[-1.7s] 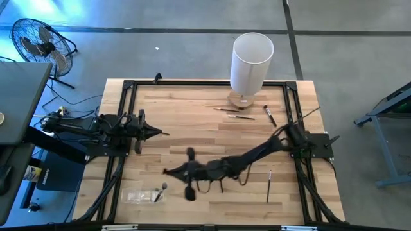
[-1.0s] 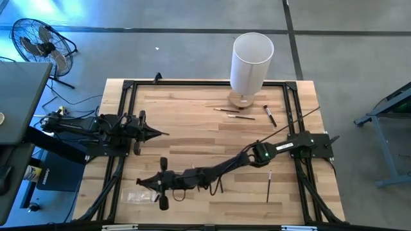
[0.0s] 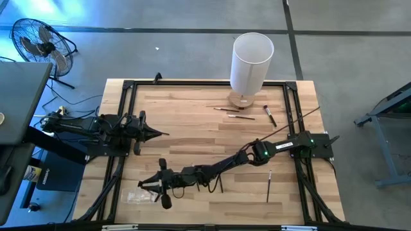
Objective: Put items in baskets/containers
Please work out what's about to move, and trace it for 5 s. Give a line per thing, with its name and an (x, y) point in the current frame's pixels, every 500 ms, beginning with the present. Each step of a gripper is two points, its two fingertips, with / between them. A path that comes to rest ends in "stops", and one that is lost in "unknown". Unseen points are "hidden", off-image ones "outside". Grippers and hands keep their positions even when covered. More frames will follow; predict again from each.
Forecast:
robot's left gripper: (162, 134)/(162, 134) (162, 136)/(162, 136) (162, 136)/(162, 136) (163, 133)/(164, 137) (163, 129)/(167, 130) (160, 133)/(165, 132) (151, 133)/(157, 131) (146, 127)/(150, 122) (143, 128)/(147, 124) stops
robot's right gripper: (142, 188)/(142, 184) (142, 193)/(141, 187) (188, 164)/(188, 164) (215, 182)/(215, 182) (243, 160)/(243, 160) (253, 153)/(253, 153) stops

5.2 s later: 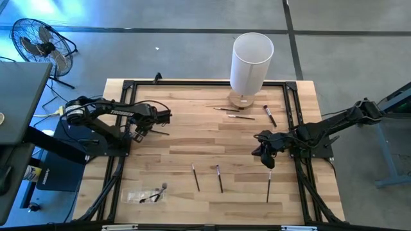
thin black makeup brush: (157, 132) (157, 132) (157, 132) (155, 133) (154, 134) (164, 130) (186, 128) (187, 134) (183, 141) (174, 150) (157, 160)
robot's left gripper: (142, 130)/(145, 125) (142, 130)/(145, 125) (143, 131)/(147, 127) (144, 131)/(147, 127) (146, 127)/(146, 127) (163, 117)/(163, 117) (196, 114)/(196, 114) (217, 116)/(217, 116) (189, 134)/(189, 134) (178, 144)/(178, 144) (156, 158)/(156, 158)
robot's right gripper: (252, 154)/(252, 154) (251, 154)/(251, 154) (251, 154)/(251, 154) (251, 153)/(251, 153) (251, 153)/(251, 153) (251, 153)/(251, 153) (250, 150)/(250, 150) (245, 146)/(245, 146) (240, 146)/(240, 146) (214, 157)/(214, 157) (199, 161)/(199, 161)

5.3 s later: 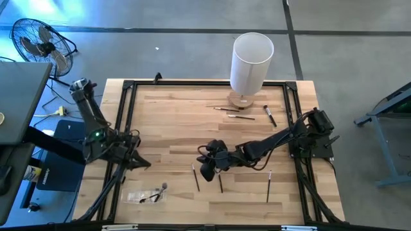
thin black makeup brush: (146, 167) (143, 183) (144, 191) (146, 193) stops
robot's left gripper: (151, 166)/(151, 166) (145, 186)/(145, 186) (146, 190)/(146, 190) (148, 187)/(146, 191) (151, 171)/(150, 175) (174, 151)/(175, 154) (192, 146)/(193, 146) (192, 159)/(194, 160) (192, 158)/(197, 158) (192, 159)/(194, 159) (195, 157)/(196, 157)
robot's right gripper: (198, 160)/(198, 160) (198, 160)/(198, 160) (198, 162)/(198, 162) (198, 163)/(198, 163) (207, 161)/(207, 161) (232, 154)/(232, 154) (246, 151)/(246, 151) (250, 154)/(250, 154) stops

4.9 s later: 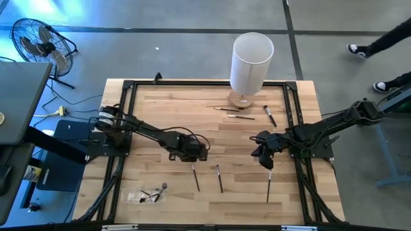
black and silver makeup brush: (195, 178) (195, 178) (195, 178) (195, 178) (195, 178) (194, 178) (194, 178) (194, 178) (194, 178) (209, 174) (228, 167)
robot's left gripper: (194, 159)/(195, 159) (196, 154)/(200, 154) (202, 147)/(206, 148) (197, 154)/(202, 154) (190, 161)/(195, 160) (190, 162)/(195, 161) (186, 161)/(190, 161) (188, 164)/(193, 163) (193, 162)/(193, 162) (203, 162)/(203, 162) (247, 162)/(247, 162)

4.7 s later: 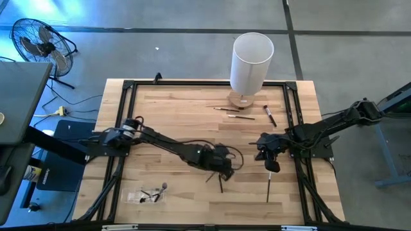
black and silver makeup brush: (215, 172) (234, 166) (232, 169) (194, 168) (169, 168) (154, 170) (148, 178) (145, 188) (143, 192) stops
robot's left gripper: (225, 162)/(225, 162) (257, 161)/(257, 161) (241, 165)/(241, 165) (196, 165)/(196, 165) (170, 163)/(170, 163) (155, 163)/(155, 163) (145, 176)/(145, 176) (144, 184)/(144, 184) (145, 187)/(145, 187) (146, 183)/(145, 187) (151, 171)/(150, 179)
robot's right gripper: (255, 160)/(255, 160) (253, 159)/(253, 159) (249, 158)/(249, 158) (247, 152)/(247, 152) (240, 153)/(240, 153) (236, 156)/(236, 156) (235, 155)/(235, 155) stops

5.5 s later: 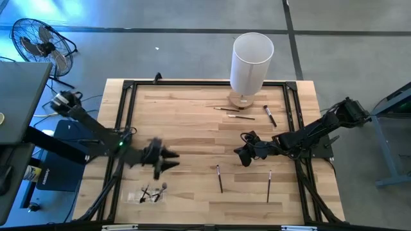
long black and silver makeup brush: (268, 186) (268, 186) (268, 186) (268, 186) (268, 186) (268, 186) (268, 186) (270, 187) (272, 187) (238, 166) (206, 169)
robot's left gripper: (180, 156)/(180, 163) (205, 128)/(207, 133) (221, 124)/(222, 124) (205, 118)/(205, 118) (190, 120)/(190, 120) (189, 122)/(189, 122) (189, 124)/(189, 124) (189, 125)/(189, 125) (191, 133)/(191, 133) (191, 131)/(191, 131) (182, 128)/(182, 128)
robot's right gripper: (234, 152)/(234, 152) (234, 149)/(234, 149) (233, 149)/(233, 149) (238, 139)/(238, 139) (260, 147)/(260, 147) (272, 167)/(274, 167) (271, 168)/(275, 168) (271, 171)/(272, 171) (265, 168)/(265, 168) (236, 154)/(236, 154) (203, 160)/(203, 160)

